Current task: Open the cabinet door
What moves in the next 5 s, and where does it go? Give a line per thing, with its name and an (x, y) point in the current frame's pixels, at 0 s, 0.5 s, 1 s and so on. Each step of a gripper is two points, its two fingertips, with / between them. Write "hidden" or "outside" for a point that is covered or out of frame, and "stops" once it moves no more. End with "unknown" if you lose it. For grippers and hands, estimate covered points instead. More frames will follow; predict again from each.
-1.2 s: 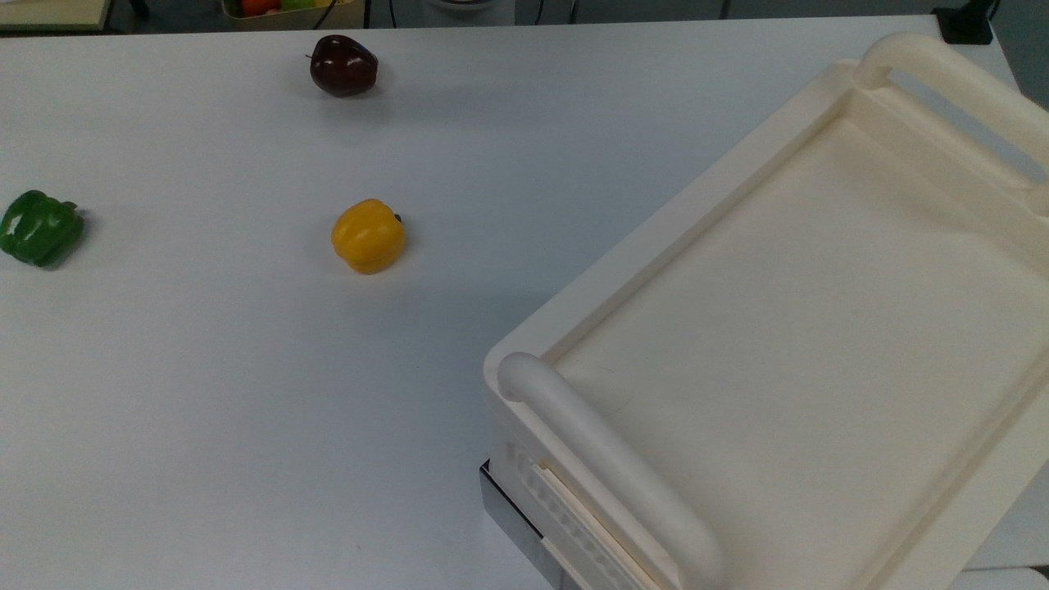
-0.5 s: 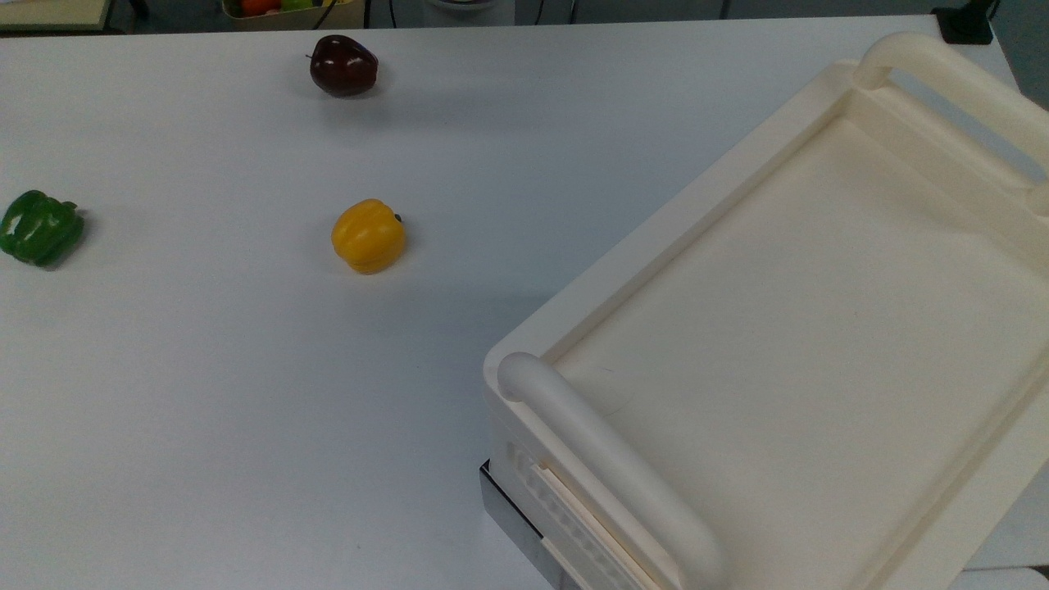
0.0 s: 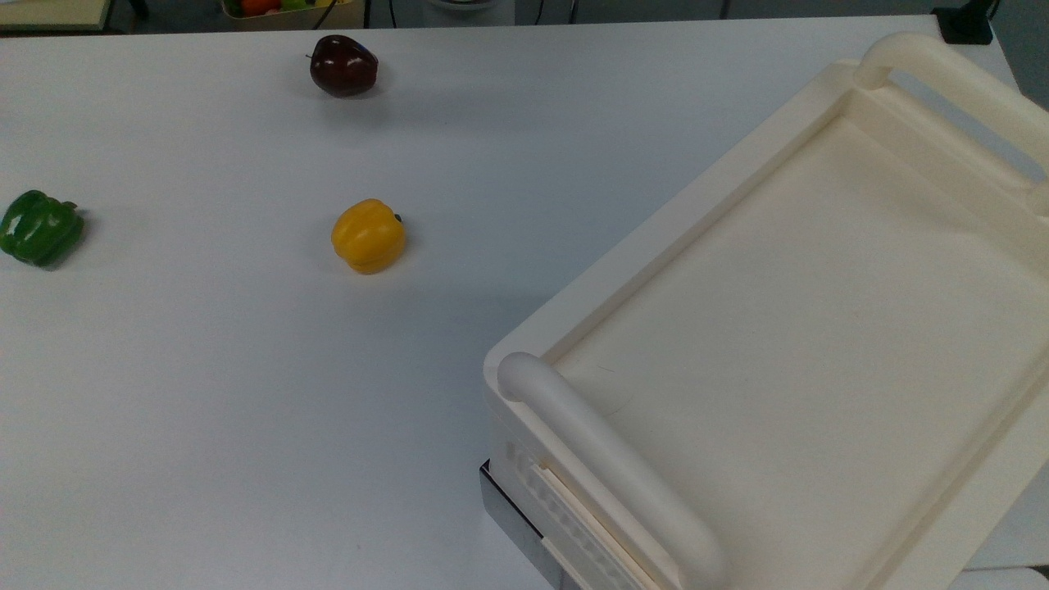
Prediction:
white cabinet door with copper handle: hidden hidden hidden hidden hidden hidden hidden hidden hidden (631, 236) (588, 226)
gripper: outside (238, 17)/(326, 11) (318, 93)/(416, 80) (460, 135)/(561, 109) (566, 150)/(666, 115) (647, 161)/(738, 123) (697, 189)/(751, 166) (727, 193)/(749, 184) (731, 191)/(745, 185) (714, 177)/(727, 171) (600, 113)/(611, 109)

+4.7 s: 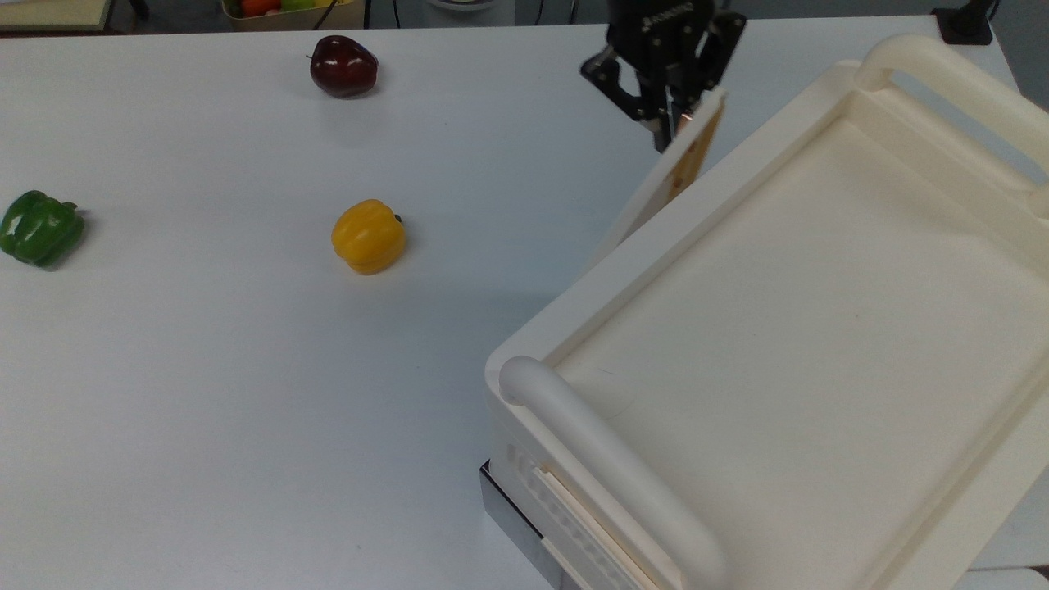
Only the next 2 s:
white cabinet door with copper handle: (631, 236) (559, 220) (487, 215) (443, 228) (425, 239)
gripper: (674, 150)/(687, 144) (516, 90)/(548, 80) (325, 63)/(411, 55) (295, 39)/(385, 41) (266, 34)/(357, 42)

